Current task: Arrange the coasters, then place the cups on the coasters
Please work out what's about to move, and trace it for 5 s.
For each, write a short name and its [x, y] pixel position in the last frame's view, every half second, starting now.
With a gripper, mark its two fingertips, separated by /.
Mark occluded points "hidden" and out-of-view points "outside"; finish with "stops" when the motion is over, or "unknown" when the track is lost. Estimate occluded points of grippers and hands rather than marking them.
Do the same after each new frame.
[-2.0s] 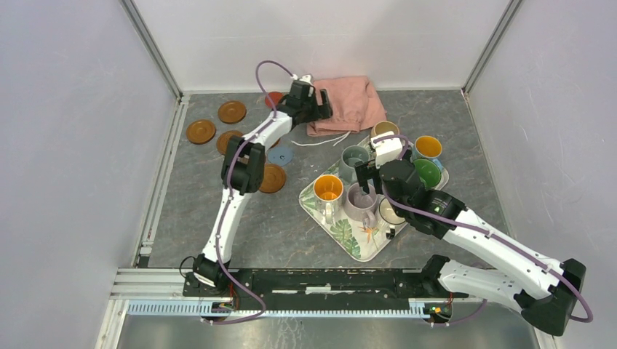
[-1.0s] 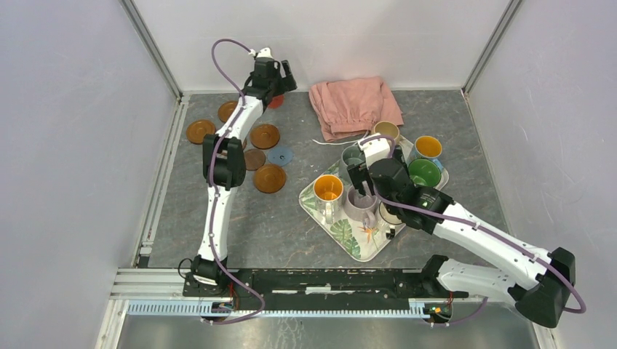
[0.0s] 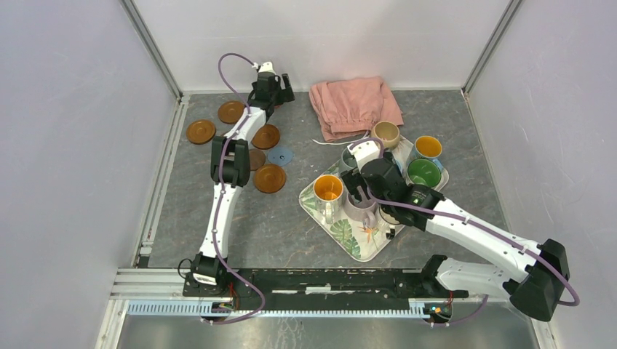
robot's left gripper: [272, 98]/[292, 93] [274, 102]/[293, 95] [275, 112]/[296, 106] [264, 107]/[285, 102] [263, 105]/[284, 101] [262, 97]/[282, 91] [261, 90]/[282, 85] [261, 98]/[282, 93] [262, 101]/[281, 96] stops
robot's right gripper: [354, 183]/[381, 168] [357, 186]/[384, 171] [358, 189]/[384, 175] [356, 190]/[383, 175] [355, 192]/[381, 176] [354, 191]/[379, 175] [352, 191]/[377, 174] [347, 192]/[371, 175] [344, 192]/[368, 174] [342, 193]/[366, 176] [341, 194]/[364, 177]

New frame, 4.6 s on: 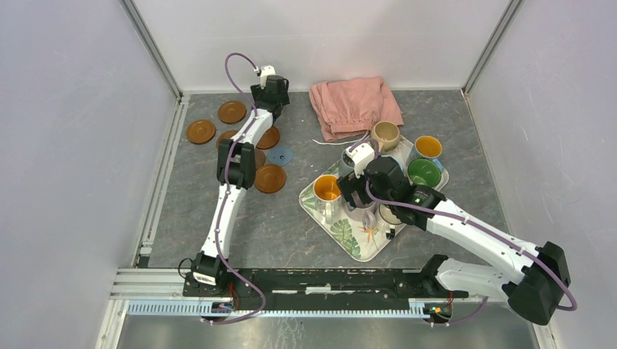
small red coaster: hidden hidden hidden hidden [281, 102] [281, 102] [281, 102] [279, 104] hidden [263, 108] [264, 112]
robot's left gripper: [262, 103]/[280, 98] [265, 104]/[282, 100] [273, 107]/[289, 104] [270, 102]/[289, 99] [265, 87]/[285, 82] [271, 94]/[288, 87] [276, 94]/[293, 87] [280, 100]/[296, 93] [276, 97]/[294, 90] [258, 89]/[275, 81] [261, 97]/[277, 89]

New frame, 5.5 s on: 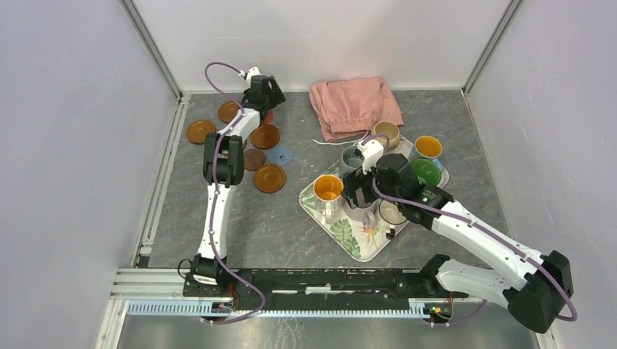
small red coaster: [265, 116] [262, 117] [262, 117] [262, 117] [269, 115] [278, 113] [284, 112] stops
brown wooden coaster: [231, 112] [231, 112] [231, 112] [231, 112] [231, 112] [231, 112] [231, 112] [231, 112] [234, 112] [253, 114] [256, 115]
robot's left gripper: [267, 104]/[283, 96] [266, 107]/[284, 98] [249, 111]/[268, 102] [249, 118]/[268, 109] [264, 117]/[284, 110] [275, 117]/[296, 110] [261, 114]/[282, 107] [227, 103]/[246, 92] [238, 113]/[257, 103] [258, 114]/[278, 106] [259, 114]/[279, 106]

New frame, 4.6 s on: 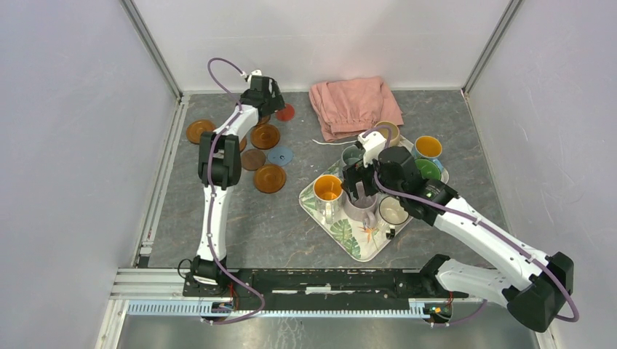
brown wooden coaster: [201, 131] [201, 131] hidden [201, 131] [201, 131] [201, 131] [205, 128] [212, 122] [219, 116] stops
robot's left gripper: [261, 113]/[281, 106] [254, 114]/[274, 106] [212, 131]/[231, 118] [206, 120]/[223, 107] [208, 123]/[225, 109] [204, 125]/[222, 111] [211, 123]/[227, 108] [222, 110]/[238, 97] [227, 105]/[242, 92] [235, 104]/[251, 90] [253, 131]/[272, 120]

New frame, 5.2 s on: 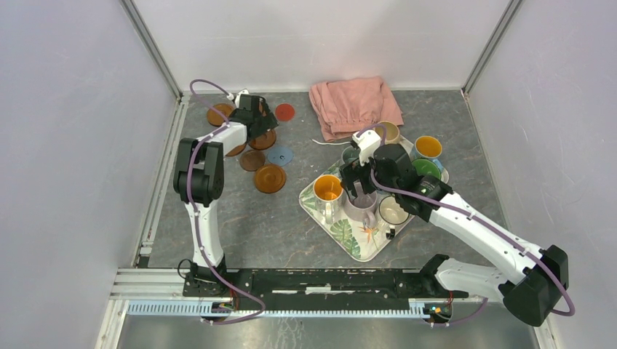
brown wooden coaster: [262, 137] [269, 138] [276, 138] [281, 139] stops
leaf-patterned tray: [374, 194] [374, 194] [374, 194] [374, 194] [374, 194] [374, 194] [376, 194] [386, 193] [400, 191] [410, 190] [411, 191]
patterned white mug with orange inside: [328, 194] [328, 194] [328, 194] [328, 194] [328, 194] [329, 194] [333, 200] [343, 216] [363, 217] [374, 216] [376, 217]
lilac mug: [362, 203] [362, 203] [362, 203] [362, 203] [362, 203] [362, 203] [365, 203] [377, 203] [392, 202] [402, 201] [403, 201]
white mug with black rim: [392, 212] [392, 212] [392, 212] [392, 212] [392, 212] [392, 212] [395, 212] [408, 211] hidden [435, 209] [435, 209]
grey-green mug: [354, 161] [354, 161] [354, 161] [354, 161] [354, 161] [354, 161] [355, 161] [366, 161] [382, 160] [392, 159] [393, 159]
beige mug: [386, 136] [386, 136] [386, 136] [386, 136] [386, 136] [386, 136] [386, 136] [394, 135] [408, 134] [415, 133] [415, 133]
blue mug with orange inside: [426, 150] [426, 150] [426, 150] [426, 150] [426, 150] [426, 150] [427, 150] [436, 148] [450, 146] [460, 145] [461, 145]
mug with green inside: [423, 175] [423, 175] [423, 175] [423, 175] [423, 175] [423, 175] [425, 175] [435, 174] [450, 172] [460, 172] [461, 172]
robot's left gripper: [255, 135]/[275, 124] [274, 137]/[294, 129] [284, 139]/[304, 131] [293, 141]/[314, 135] [291, 141]/[313, 134] [291, 180]/[314, 176] [303, 192]/[325, 188] [319, 198]/[340, 193] [332, 191]/[353, 185] [340, 195]/[362, 189] [286, 164]/[307, 153]
robot's right gripper: [342, 183]/[366, 167] [342, 183]/[366, 167] [344, 184]/[368, 168] [344, 183]/[368, 168] [345, 182]/[370, 167] [348, 175]/[375, 163] [348, 173]/[375, 162] [350, 176]/[377, 166] [344, 197]/[369, 183] [347, 195]/[372, 181] [339, 189]/[363, 174]

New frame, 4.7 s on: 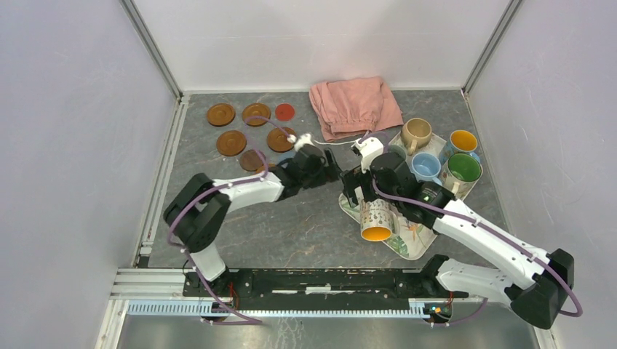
brown wooden coaster: [270, 178] [270, 180] [271, 182] [272, 190] [274, 199] stops
blue coaster: [290, 161] [290, 161] [290, 161] [290, 161] [290, 161] [290, 161] [290, 161] [285, 164] [277, 168] stops
robot's left gripper: [319, 179]/[341, 172] [274, 170]/[295, 159] [271, 183]/[291, 171] [275, 201]/[297, 191] [280, 162]/[302, 151] [298, 156]/[319, 148] [304, 145]/[326, 138] [297, 157]/[318, 149] [289, 167]/[311, 160] [282, 154]/[304, 145] [272, 151]/[294, 142]
robot's right gripper: [344, 190]/[369, 176] [337, 188]/[361, 172] [336, 186]/[360, 170] [336, 186]/[360, 169] [337, 183]/[362, 167] [343, 176]/[370, 162] stops

